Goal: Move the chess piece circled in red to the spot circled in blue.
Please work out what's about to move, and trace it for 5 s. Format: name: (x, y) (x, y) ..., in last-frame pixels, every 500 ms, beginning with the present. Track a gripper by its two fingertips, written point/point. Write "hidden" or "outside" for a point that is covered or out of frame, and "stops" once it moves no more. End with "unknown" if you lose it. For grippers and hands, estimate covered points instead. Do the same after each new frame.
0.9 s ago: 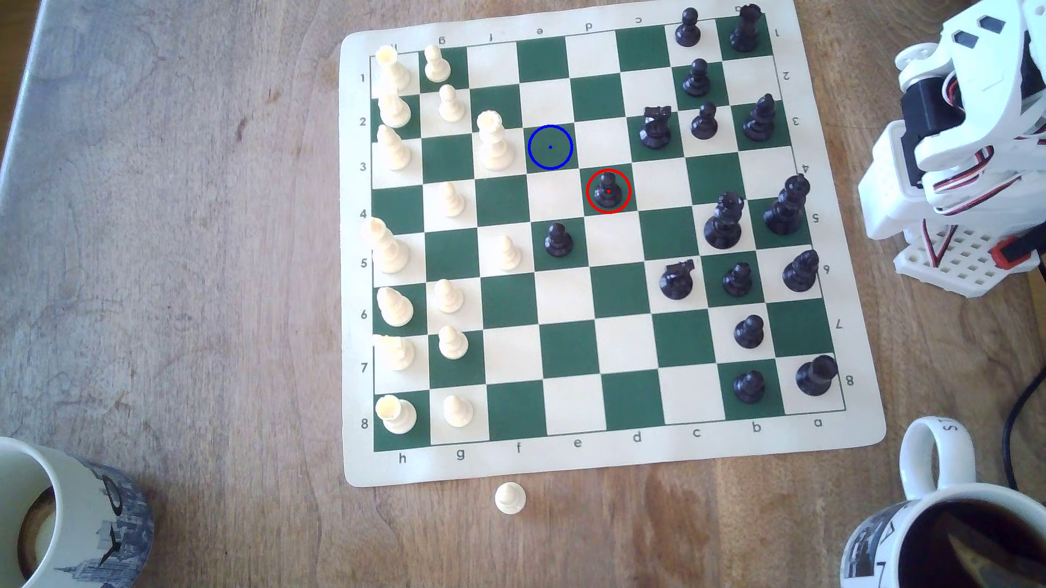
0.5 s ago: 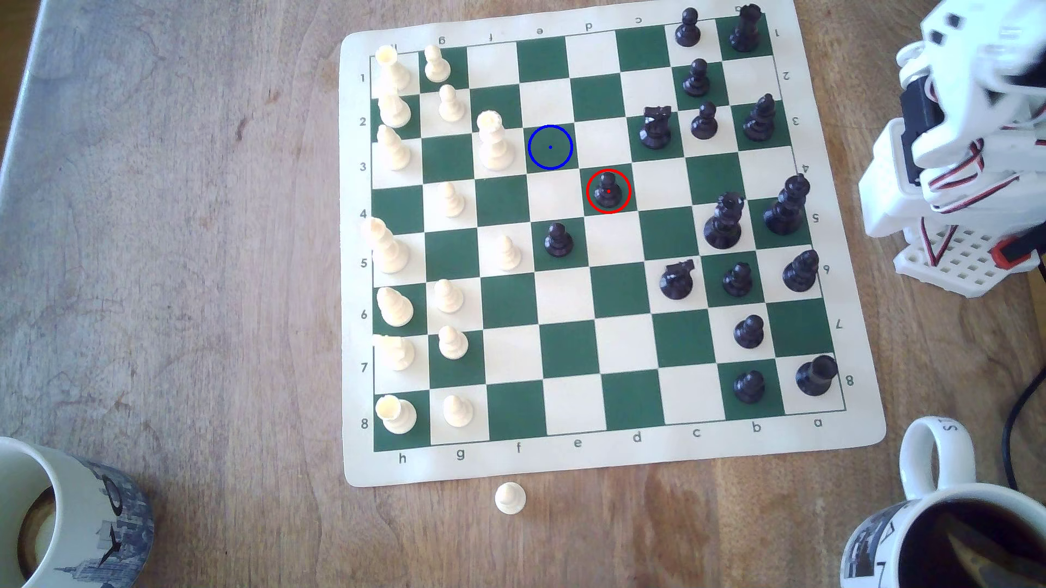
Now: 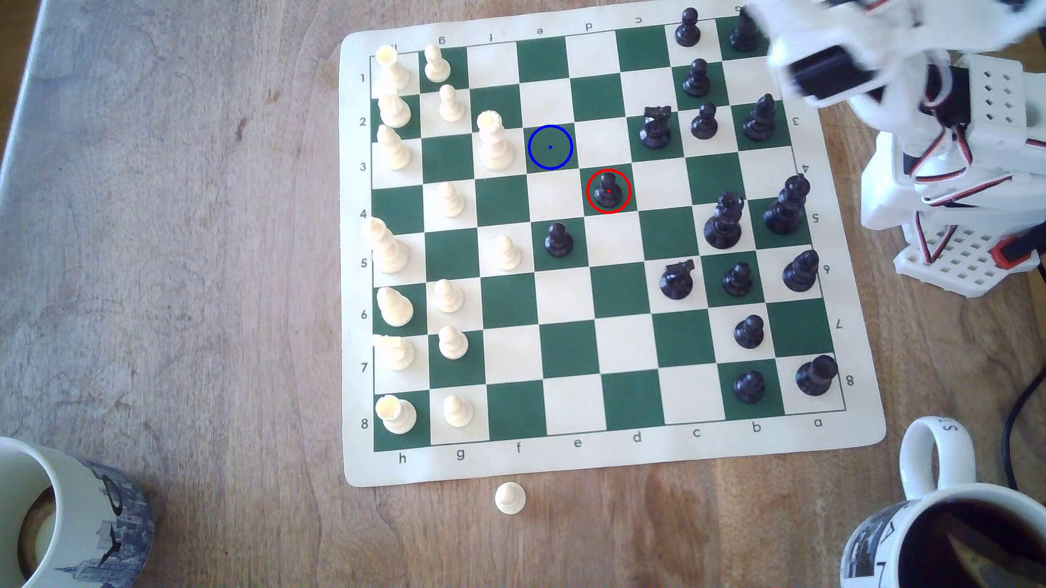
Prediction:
black pawn: (608, 189) (608, 189) (608, 189) (608, 189) (608, 189) (608, 189) (609, 189) (603, 184) (573, 159) (553, 143) (552, 142)
gripper: outside (628, 111)/(628, 110) (630, 137)/(636, 118) (619, 162)/(627, 137) (610, 191)/(617, 165) (595, 195)/(602, 171) (591, 197)/(596, 181) (593, 196)/(596, 188) (583, 177)/(586, 169) (539, 144)/(542, 136) (533, 144)/(537, 136)

